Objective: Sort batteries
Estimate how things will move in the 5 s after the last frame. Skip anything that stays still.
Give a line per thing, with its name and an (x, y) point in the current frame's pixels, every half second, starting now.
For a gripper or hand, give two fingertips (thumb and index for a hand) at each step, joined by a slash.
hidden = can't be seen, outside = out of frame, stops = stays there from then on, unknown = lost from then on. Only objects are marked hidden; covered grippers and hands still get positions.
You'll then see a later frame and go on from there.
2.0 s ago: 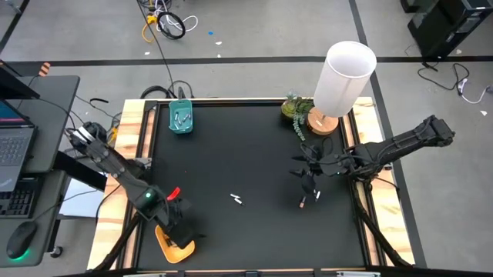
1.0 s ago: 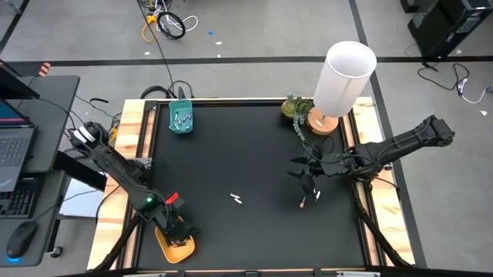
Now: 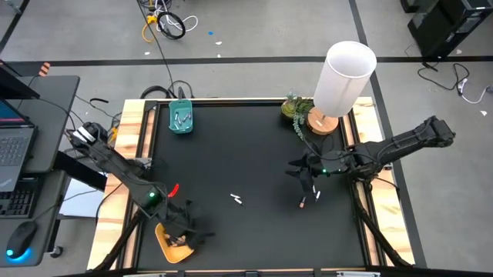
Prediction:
left gripper: (203, 239)/(194, 247) (223, 214)/(213, 222) (234, 192)/(229, 201) (240, 175)/(236, 182) (242, 173)/(239, 177) stops
right gripper: (287, 162)/(285, 172) (287, 170)/(286, 178) (311, 172)/(310, 182) (316, 173)/(315, 183) (318, 181)/(316, 191) (320, 189)/(314, 197) (321, 192)/(314, 198) (321, 193)/(313, 197) stops

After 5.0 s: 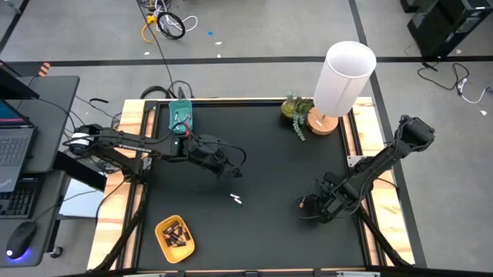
white battery: hidden hidden hidden (283, 173) (266, 148) (253, 152) hidden hidden hidden (199, 115) (198, 113)
left gripper: (243, 174)/(240, 177) (243, 174)/(240, 177) (245, 167)/(243, 170) (246, 158)/(245, 162) (253, 150)/(252, 152) (267, 143)/(262, 148) (265, 143)/(262, 145) (251, 141)/(250, 143) (211, 122)/(211, 125) (199, 113)/(198, 116) (198, 110)/(195, 114)
right gripper: (320, 196)/(316, 195) (317, 195)/(313, 195) (306, 186)/(304, 189) (283, 172)/(281, 178) (266, 145)/(263, 155) (253, 150)/(250, 157) (258, 145)/(254, 150) (263, 139)/(261, 149) (278, 153)/(277, 162) (268, 158)/(267, 166) (267, 147)/(264, 155)

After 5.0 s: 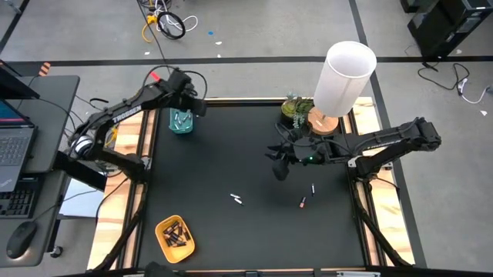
right gripper: (267, 147)/(264, 155) (263, 154)/(262, 162) (268, 144)/(268, 150) (274, 133)/(274, 137) (277, 127)/(278, 130) stops

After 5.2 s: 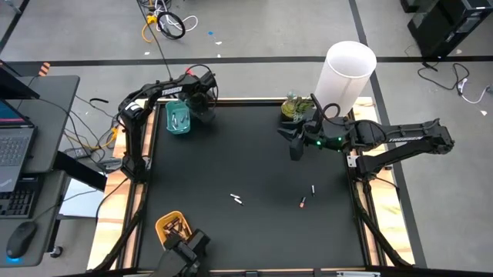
white battery: hidden hidden hidden (198, 113) hidden hidden hidden (207, 109) stops
left gripper: (203, 110)/(193, 114) (202, 109)/(193, 114) (200, 112)/(190, 116) (206, 110)/(196, 113) (209, 114)/(200, 115) (211, 113)/(203, 115) (212, 106)/(203, 109) stops
right gripper: (277, 129)/(277, 132) (277, 129)/(277, 132) (276, 129)/(277, 132) (276, 131)/(277, 134) (276, 132)/(277, 135) (277, 131)/(277, 136) (278, 128)/(277, 137) (278, 131)/(277, 140) (278, 130)/(277, 139) (278, 130)/(277, 139) (274, 133)/(273, 142)

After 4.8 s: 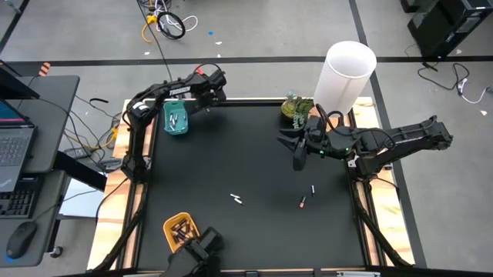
left gripper: (212, 106)/(203, 109) (210, 106)/(201, 109) (208, 106)/(200, 110) (206, 110)/(199, 114) (206, 129)/(197, 133) (211, 130)/(204, 133) (213, 120)/(206, 123) (210, 116)/(202, 119) (208, 115)/(201, 118) (210, 112)/(201, 114) (211, 108)/(202, 109)
right gripper: (278, 130)/(277, 139) (268, 138)/(267, 147) (257, 147)/(258, 155) (251, 148)/(252, 155) (262, 121)/(262, 127) (283, 102)/(284, 107) (293, 100)/(294, 105) stops

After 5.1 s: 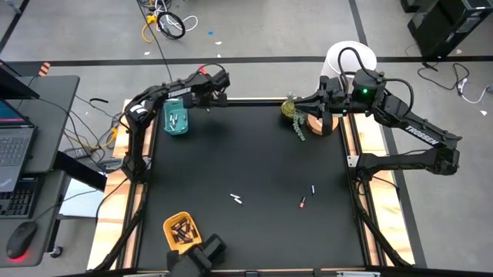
left gripper: (212, 107)/(203, 109) (212, 105)/(202, 107) (212, 108)/(203, 109) (213, 111)/(203, 112) (213, 104)/(204, 106) (213, 106)/(203, 106) (213, 88)/(203, 88) (211, 103)/(203, 102) (211, 110)/(204, 108) (211, 114)/(204, 109) (211, 115)/(205, 111)
right gripper: (293, 101)/(294, 106) (293, 100)/(294, 105) (293, 97)/(293, 102) (291, 95)/(292, 100) (293, 92)/(293, 97) (295, 83)/(295, 87) (301, 79)/(300, 83) (300, 85)/(299, 89) stops
gloved hand: outside outside outside outside outside (182, 255)/(173, 244) (163, 254)/(153, 242) (172, 250)/(163, 237) (182, 245)/(174, 234) (189, 240)/(182, 228) (190, 237)/(184, 222)

